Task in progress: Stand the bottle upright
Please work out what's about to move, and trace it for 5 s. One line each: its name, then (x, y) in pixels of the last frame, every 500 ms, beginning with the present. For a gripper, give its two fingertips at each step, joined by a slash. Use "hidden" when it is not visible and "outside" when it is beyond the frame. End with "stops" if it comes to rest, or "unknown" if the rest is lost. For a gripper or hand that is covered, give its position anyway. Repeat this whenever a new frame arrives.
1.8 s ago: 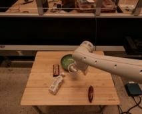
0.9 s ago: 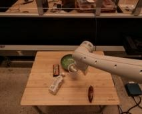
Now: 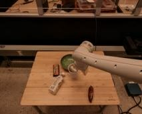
robot's right gripper: (85, 74)/(74, 67) (85, 74)/(74, 67) (81, 74)/(69, 68) (70, 75)/(58, 71) (70, 75)/(58, 71) (66, 79)/(54, 74) (64, 80)/(53, 76) (62, 80)/(51, 76) (64, 81)/(49, 78) (63, 83)/(49, 80) (64, 83)/(50, 80)

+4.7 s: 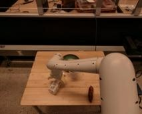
clear plastic bottle with white cap: (57, 84) (57, 84) (57, 84) (57, 84) (57, 84) (57, 81) (57, 79) (56, 80) (54, 77) (52, 74) (50, 74)
robot's right gripper: (63, 82)/(49, 79) (64, 84)/(50, 81) (62, 85)/(51, 82) (58, 84)/(54, 84) (57, 84)/(56, 83) (57, 82)/(56, 82) (55, 80)/(54, 80) (54, 81)/(53, 82) (52, 79)/(51, 79) (51, 75)/(50, 76) (50, 76)/(49, 76)

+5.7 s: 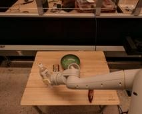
clear plastic bottle with white cap: (45, 76) (43, 79) (41, 80) (43, 82) (45, 84) (47, 86) (48, 87) (50, 87) (53, 88) (58, 86) (66, 84)
robot's right gripper: (45, 78)/(44, 79) (41, 80)/(41, 81) (39, 82)/(38, 83) (41, 83)/(41, 85) (43, 87)/(42, 88) (45, 88)/(45, 90) (47, 89)/(46, 90) (49, 90)/(48, 91) (51, 91)/(51, 92) (57, 89)/(56, 90) (68, 84)/(68, 86)

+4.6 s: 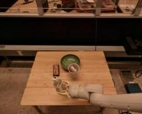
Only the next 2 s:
clear plastic bottle with white cap: (59, 86) (68, 84) (74, 80) (81, 70) (88, 63)
robot's right gripper: (58, 88)/(58, 89) (70, 84)/(69, 85) (70, 84)/(70, 85) (81, 71)/(81, 72) (86, 63)/(85, 63)

